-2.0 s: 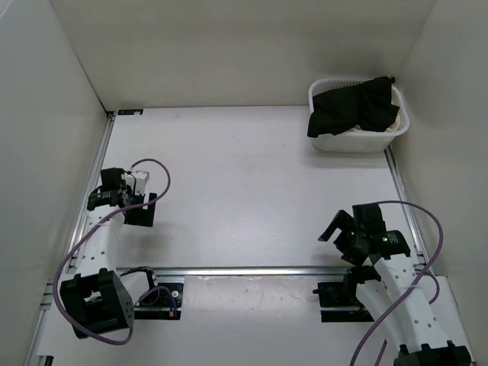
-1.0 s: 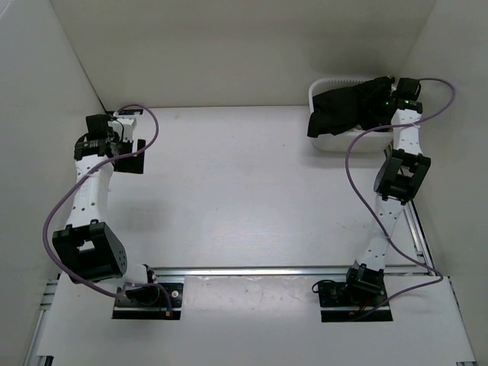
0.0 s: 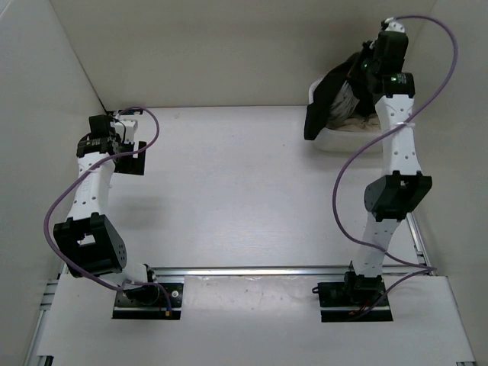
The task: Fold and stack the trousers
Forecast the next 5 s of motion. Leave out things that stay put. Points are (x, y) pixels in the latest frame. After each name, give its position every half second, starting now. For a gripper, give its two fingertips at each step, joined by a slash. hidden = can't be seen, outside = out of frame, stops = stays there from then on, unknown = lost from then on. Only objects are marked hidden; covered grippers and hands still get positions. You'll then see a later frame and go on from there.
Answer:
black trousers: (347, 91) (354, 98) (349, 120) (352, 119) (355, 118) (355, 118) (363, 105) (274, 101) (258, 124) (257, 154) (250, 195)
grey trousers: (344, 104) (352, 101) (353, 119) (359, 116) (366, 111) (369, 111) (354, 109) (307, 136) (316, 127) (311, 133) (305, 130)
robot's left gripper: (117, 169)/(142, 172) (118, 167)/(143, 170) (119, 167)/(144, 170) (120, 173)/(145, 176) (121, 177)/(145, 180) (119, 177)/(144, 180) (119, 177)/(144, 180) (116, 166)/(141, 169) (114, 163)/(140, 165) (111, 142)/(138, 146) (123, 147)/(148, 153)
robot's right gripper: (352, 69)/(352, 69) (386, 59)/(386, 59) (340, 98)/(359, 105) (367, 126)/(390, 141) (356, 152)/(374, 168) (363, 147)/(363, 147) (383, 113)/(383, 113) (257, 31)/(257, 31) (241, 58)/(241, 58) (241, 67)/(241, 67) (254, 195)/(274, 187)

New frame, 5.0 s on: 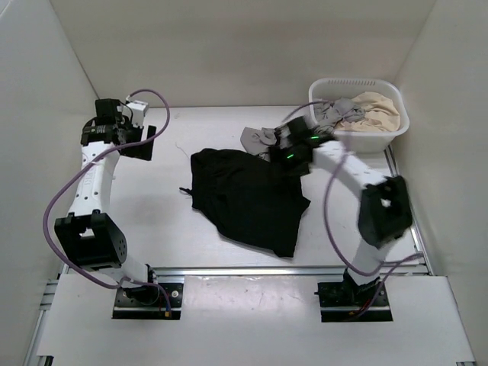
black trousers: (250, 197) (254, 195) (255, 195) (220, 193) (211, 191) (211, 191) (215, 184) (222, 154) (183, 130) (218, 174) (231, 184)
grey trousers: (305, 130) (305, 130) (305, 130) (306, 127) (350, 106) (345, 124) (349, 120) stops
robot's left gripper: (126, 149)/(150, 155) (207, 172)/(219, 189) (216, 198)/(220, 204) (150, 201)/(150, 201) (125, 208)/(125, 208) (128, 208)/(129, 209) (148, 174)/(149, 175) (173, 86)/(174, 86) outside (252, 116)/(262, 138) (215, 156)/(229, 178)
robot's right gripper: (271, 178)/(292, 176) (299, 155)/(319, 164) (305, 137)/(320, 146) (312, 132)/(312, 132) (401, 32)/(401, 33) (350, 106)/(367, 121) (279, 122)/(305, 118) (257, 164)/(269, 161) (209, 170)/(211, 168) (322, 148)/(347, 154) (318, 165)/(342, 172)

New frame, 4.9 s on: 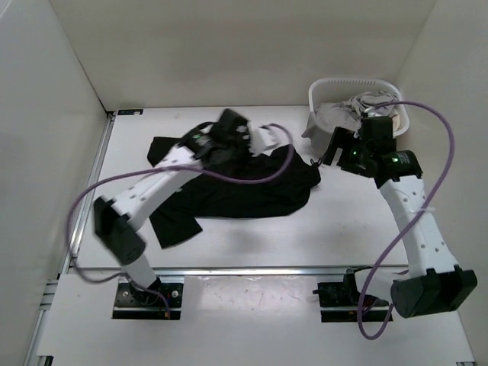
black trousers: (231, 184) (231, 184) (230, 184) (233, 169) (253, 185) (256, 201) (255, 204) (255, 204) (248, 172) (252, 206) (248, 214)
robot's left gripper: (238, 152)/(249, 175) (143, 220)/(162, 233) (162, 225)/(172, 231) (123, 187)/(123, 187) (92, 193)/(94, 194) (91, 213)/(110, 225) (108, 202)/(122, 205) (115, 216)/(115, 216) (86, 159)/(86, 159) (100, 230)/(110, 231) (87, 239)/(93, 240)
robot's right gripper: (323, 158)/(348, 166) (298, 169)/(319, 179) (303, 179)/(308, 182) (323, 155)/(323, 155) (363, 183)/(363, 183) (357, 208)/(357, 208) (357, 208)/(357, 208) (358, 211)/(358, 211) (367, 167)/(367, 167) (360, 236)/(360, 236) (358, 245)/(358, 245)

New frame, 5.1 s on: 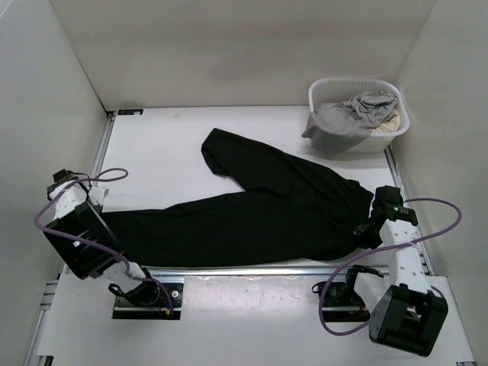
black trousers: (248, 214) (242, 216) (241, 216) (241, 216) (238, 218) (234, 220) stops
robot's left gripper: (87, 240)/(91, 241) (75, 244)/(86, 245) (158, 148)/(173, 157) (203, 156)/(218, 163) (211, 161)/(211, 161) (189, 176)/(193, 184) (172, 151)/(186, 161) (179, 182)/(193, 186) (170, 154)/(170, 154) (192, 201)/(197, 218) (173, 140)/(187, 153)
robot's right gripper: (358, 245)/(358, 245) (358, 242)/(371, 260) (373, 183)/(392, 205) (354, 191)/(372, 208) (361, 203)/(366, 207) (357, 199)/(357, 199) (354, 198)/(354, 198) stops

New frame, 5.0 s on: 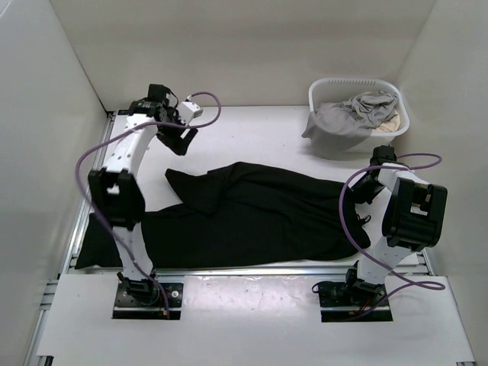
black trousers: (231, 221) (229, 220) (225, 218) (224, 215) (225, 214) (225, 212) (230, 202) (240, 202) (234, 216) (238, 225) (237, 232)
robot's left gripper: (173, 141)/(187, 154) (175, 180)/(175, 180) (125, 162)/(125, 162) (108, 163)/(110, 163) (101, 160)/(116, 160) (120, 171)/(127, 170) (123, 151)/(123, 151) (122, 128)/(122, 128) (103, 196)/(103, 196) (100, 250)/(100, 250) (97, 261)/(97, 261)
robot's right gripper: (351, 201)/(352, 201) (352, 201)/(352, 201) (354, 199)/(355, 199) (353, 182)/(365, 191) (352, 174)/(368, 187) (351, 177)/(364, 187) (364, 178)/(364, 178) (381, 160)/(381, 160) (374, 190)/(374, 190) (370, 209)/(370, 209) (369, 226)/(369, 226)

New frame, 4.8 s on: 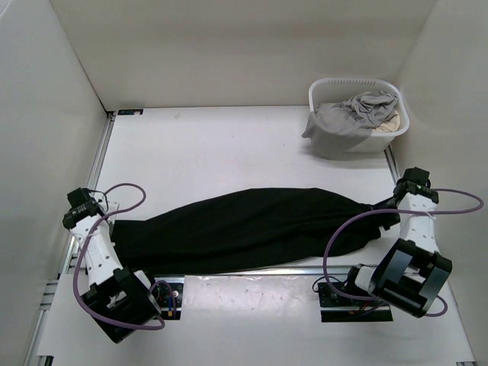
black trousers: (237, 232) (237, 233) (236, 236) (235, 237) (238, 238) (241, 220) (244, 202) stops
robot's left gripper: (95, 258)/(95, 258) (94, 255)/(94, 255) (92, 269)/(92, 269) (71, 270)/(91, 271) (95, 245)/(111, 248) (109, 233)/(120, 235) (106, 197)/(121, 200) (118, 246)/(132, 255) (119, 242)/(123, 244) (121, 243)/(121, 243) (113, 231)/(113, 231)
robot's right gripper: (370, 222)/(370, 222) (371, 208)/(371, 208) (362, 234)/(362, 234) (358, 234)/(378, 255) (331, 229)/(341, 234) (332, 240)/(341, 244) (336, 188)/(350, 195) (351, 195)/(368, 205) (355, 197)/(371, 208) (359, 198)/(360, 198) (368, 190)/(368, 190)

